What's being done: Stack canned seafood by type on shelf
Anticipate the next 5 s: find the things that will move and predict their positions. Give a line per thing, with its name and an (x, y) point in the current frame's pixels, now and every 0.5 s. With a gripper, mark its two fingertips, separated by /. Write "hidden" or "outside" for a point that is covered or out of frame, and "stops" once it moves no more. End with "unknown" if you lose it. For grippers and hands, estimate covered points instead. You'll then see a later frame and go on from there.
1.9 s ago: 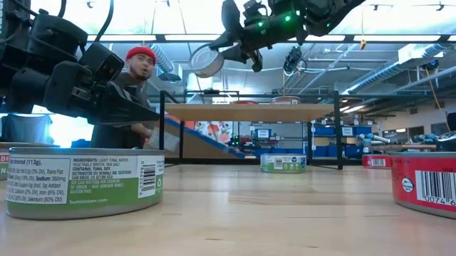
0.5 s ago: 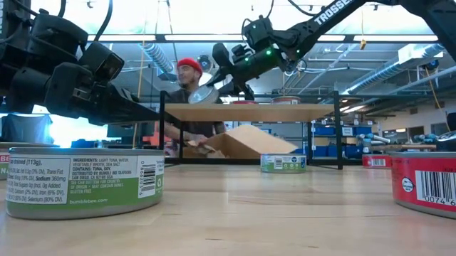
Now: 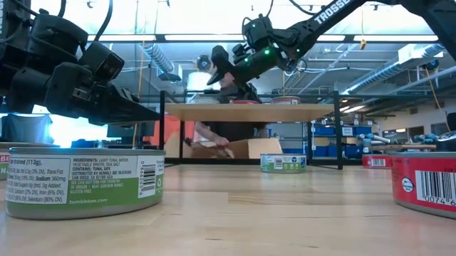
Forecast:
robot's left gripper: (157, 117)/(157, 117) (157, 117)/(157, 117) (157, 117)/(157, 117) (157, 118)/(157, 118) (157, 118)/(157, 118) (156, 118)/(156, 118) (162, 112)/(162, 112) (157, 139)/(157, 139) (35, 103)/(34, 103) outside outside
robot's right gripper: (208, 83)/(219, 93) (199, 72)/(204, 75) (199, 98)/(200, 98) (199, 101)/(199, 101) (196, 77)/(197, 77) (198, 69)/(198, 69) (217, 62)/(217, 62) (241, 80)/(241, 80) (245, 82)/(245, 82) (245, 85)/(245, 85) (242, 86)/(242, 86)

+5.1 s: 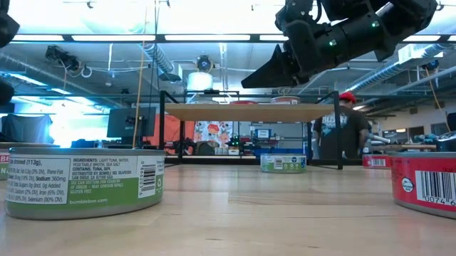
blue salmon can: hidden hidden hidden hidden (140, 161) (143, 161) (156, 161) (184, 161) (188, 161) stops
robot's left gripper: outside outside outside (12, 146)/(12, 146) (169, 134)/(169, 134) (145, 127)/(145, 127) (189, 145)/(189, 145) (222, 106)/(222, 106) (214, 91)/(214, 90) (192, 107)/(192, 107) (187, 126)/(187, 126)
robot's right gripper: (242, 86)/(242, 86) (242, 86)/(242, 86) (242, 86)/(242, 86) (242, 86)/(242, 86) (244, 89)/(244, 89) (247, 94)/(247, 94) (247, 95)/(247, 95) (251, 93)/(251, 93) (252, 100)/(252, 100) (208, 105)/(208, 105) (194, 126)/(194, 126)

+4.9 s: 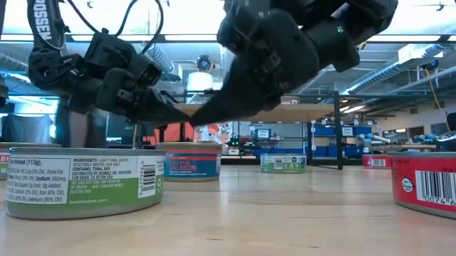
blue salmon can: (188, 161) (188, 161) (188, 161) (188, 161) (189, 161) (207, 161) (215, 148) (218, 143) (227, 144) (236, 147) (236, 147)
robot's left gripper: (188, 118)/(188, 118) (192, 148)/(192, 148) (195, 150)/(195, 150) (194, 152)/(194, 152) (191, 148)/(191, 148) (183, 137)/(183, 137) stops
robot's right gripper: (192, 123)/(192, 123) (201, 137)/(201, 137) (204, 133)/(205, 132) (212, 143)/(210, 141) (219, 150)/(215, 147) (218, 148)/(218, 147) (211, 116)/(211, 116) (214, 100)/(214, 101) (222, 111)/(222, 112) (229, 113)/(236, 125) (231, 83)/(243, 104)

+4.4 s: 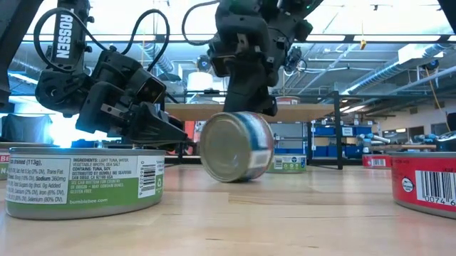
blue salmon can: (237, 147) (236, 147) (236, 147) (235, 147) (233, 147) (232, 147) (232, 147) (235, 140) (255, 103) (275, 67) (287, 69)
robot's right gripper: (226, 115)/(232, 126) (229, 88)/(242, 106) (230, 72)/(231, 80) (252, 124)/(252, 124) (289, 138)/(289, 138) (263, 126)/(274, 128) (230, 119)/(251, 125) (232, 133)/(244, 132) (248, 82)/(250, 76) (276, 58)/(275, 43) (293, 73)/(291, 60)

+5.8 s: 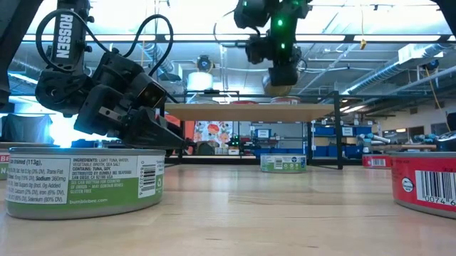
blue salmon can: (279, 82) (283, 87) (284, 87) (285, 88) stops
robot's right gripper: (279, 83)/(277, 72) (282, 89)/(280, 78) (283, 95)/(280, 79) (286, 91)/(284, 76) (287, 96)/(288, 82) (293, 95)/(295, 82) (284, 74)/(287, 62) (297, 75)/(297, 70) (288, 95)/(288, 95) (311, 92)/(311, 93) (367, 114)/(367, 114)

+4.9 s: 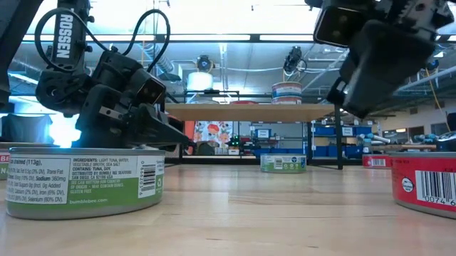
red seafood can: hidden hidden hidden (384, 169) (384, 169) (335, 169) (304, 169) (303, 169) (300, 167) (291, 161) (282, 154)
robot's left gripper: (183, 139)/(183, 139) (190, 135)/(190, 135) (190, 137)/(190, 137) (192, 138)/(192, 138) (192, 138)/(191, 138) (191, 139)/(191, 139) (191, 139)/(191, 139) (192, 139)/(192, 139) (194, 139)/(194, 139) (193, 141)/(193, 141) (192, 143)/(192, 143)
robot's right gripper: (353, 106)/(353, 107) (415, 117)/(415, 117) (446, 147)/(446, 147) (370, 153)/(370, 153) (403, 131)/(403, 131) (380, 154)/(380, 154) (357, 148)/(357, 149) (289, 105)/(289, 105) (300, 122)/(296, 127) (297, 161)/(294, 159) (290, 145)/(290, 145)

